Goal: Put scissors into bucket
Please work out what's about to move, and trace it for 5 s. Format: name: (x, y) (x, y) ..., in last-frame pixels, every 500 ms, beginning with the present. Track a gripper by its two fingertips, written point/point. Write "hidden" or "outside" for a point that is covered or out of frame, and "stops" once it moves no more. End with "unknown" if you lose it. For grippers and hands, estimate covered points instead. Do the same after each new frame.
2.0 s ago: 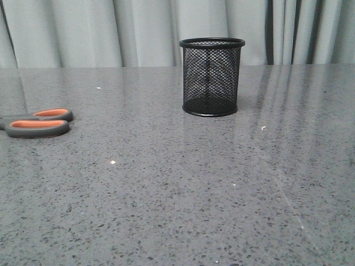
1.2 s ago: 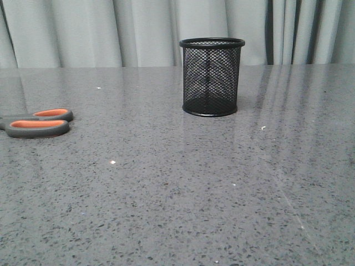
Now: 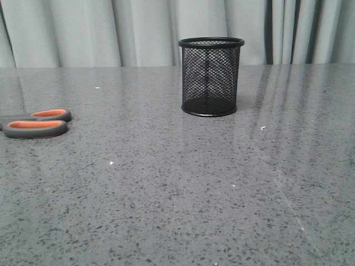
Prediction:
robot's left gripper: outside outside outside outside outside outside outside outside outside (0, 113)/outside outside

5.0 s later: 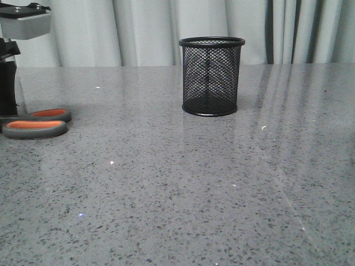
grey and orange scissors: (32, 123) (32, 124) (38, 81) (42, 2) hidden hidden hidden hidden hidden hidden hidden
robot's left gripper: outside outside (1, 79)/outside (22, 4)/(15, 10) outside outside outside outside outside outside outside

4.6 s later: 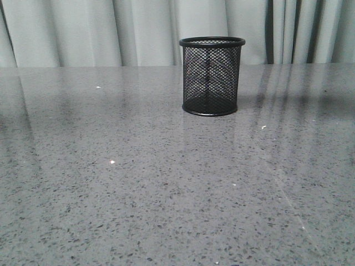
grey and orange scissors: hidden hidden (233, 6) (245, 24) (246, 32) (243, 37) (240, 42) stops
black mesh bucket: (211, 76) (211, 76) (211, 76) (211, 76) (218, 76) stops

